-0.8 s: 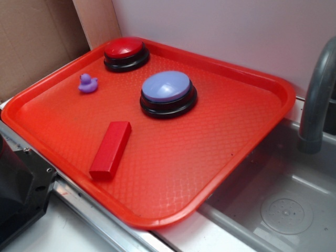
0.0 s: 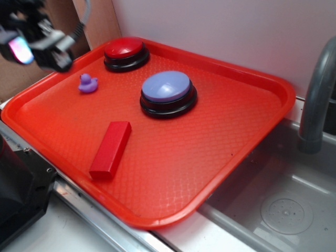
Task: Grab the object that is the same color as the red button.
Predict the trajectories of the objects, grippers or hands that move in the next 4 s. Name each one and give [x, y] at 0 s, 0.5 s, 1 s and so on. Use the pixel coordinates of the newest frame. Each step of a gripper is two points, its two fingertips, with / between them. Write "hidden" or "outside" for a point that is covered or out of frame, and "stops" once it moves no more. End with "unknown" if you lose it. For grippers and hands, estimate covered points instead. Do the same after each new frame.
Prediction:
red rectangular block: [110, 151] [110, 151] [109, 151] [109, 151] [109, 151] [107, 151] [136, 143] [108, 105] [81, 66]
robot's right gripper: [27, 60]/[56, 66] [119, 130]/[155, 136] [103, 149]/[140, 157] [66, 122]/[106, 129] [65, 121]/[106, 128] [82, 151]/[122, 149] [125, 158]/[160, 160] [110, 144]/[138, 151] [76, 73]/[101, 81]

